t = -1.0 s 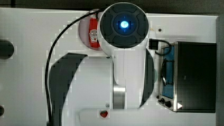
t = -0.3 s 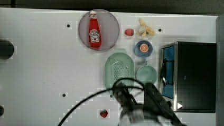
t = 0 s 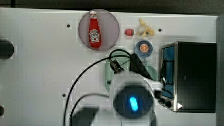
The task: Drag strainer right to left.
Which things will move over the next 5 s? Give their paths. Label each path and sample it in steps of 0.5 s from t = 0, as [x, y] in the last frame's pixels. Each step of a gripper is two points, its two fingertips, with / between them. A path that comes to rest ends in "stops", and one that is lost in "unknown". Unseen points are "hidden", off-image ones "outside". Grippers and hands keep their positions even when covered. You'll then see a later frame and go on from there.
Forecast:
green oval strainer: [120, 74] [120, 74] [120, 74] [119, 74] [112, 76] [100, 78] [88, 76] [77, 76] [65, 75] [54, 73] [44, 74]
gripper: [128, 87]/[117, 68] [119, 93]/[115, 79] [117, 80]/[115, 65] [109, 79]/[107, 65] [102, 84]/[99, 71] [92, 85]/[91, 71] [77, 80]/[77, 65] [66, 81]/[67, 67] [51, 79]/[52, 65] [45, 76]/[47, 63] [38, 80]/[39, 66]

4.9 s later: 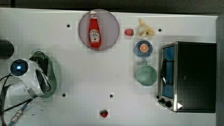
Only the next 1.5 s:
gripper: [40, 79]/[41, 65] [44, 82]/[44, 68] [52, 67]/[44, 49] [153, 72]/[142, 46]

